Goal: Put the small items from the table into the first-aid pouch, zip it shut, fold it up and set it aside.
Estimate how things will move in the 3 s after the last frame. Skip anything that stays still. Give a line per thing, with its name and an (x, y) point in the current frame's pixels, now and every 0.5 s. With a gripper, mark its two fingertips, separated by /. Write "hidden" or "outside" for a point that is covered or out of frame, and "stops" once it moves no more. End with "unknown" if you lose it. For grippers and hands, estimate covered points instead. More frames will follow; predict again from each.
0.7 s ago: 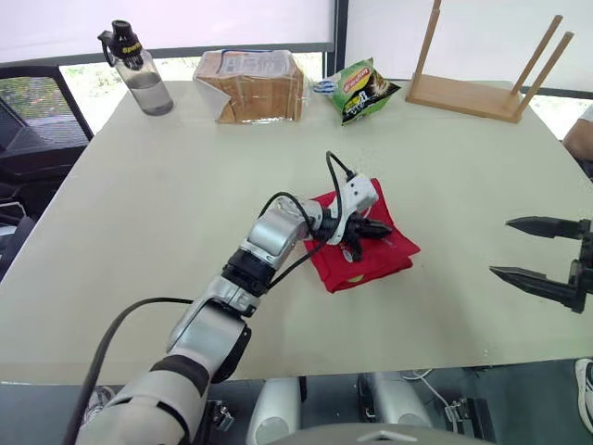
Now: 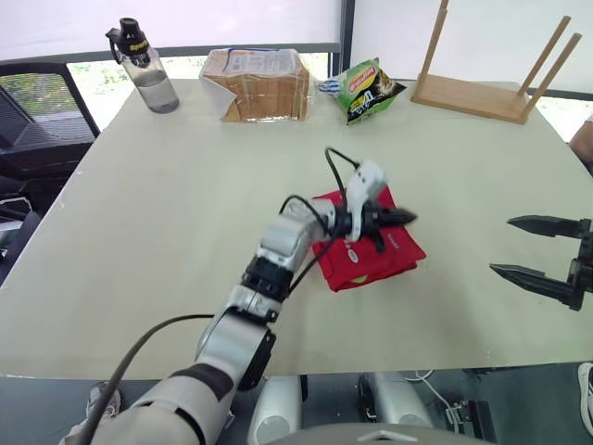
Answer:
red first-aid pouch: (363, 236) (361, 236) (354, 236) (353, 236) (397, 195) (493, 177) (492, 183)
left gripper: (417, 216)/(412, 220) (381, 192)/(376, 196) (305, 217)/(285, 188) (278, 245)/(261, 210) (302, 222)/(282, 189) (344, 193)/(321, 161) (361, 197)/(337, 165)
right gripper: (489, 265)/(507, 221) (481, 262)/(498, 221) (387, 214)/(394, 220) (365, 235)/(372, 241) (425, 186)/(429, 195) (520, 181)/(522, 186) (506, 203)/(508, 208)

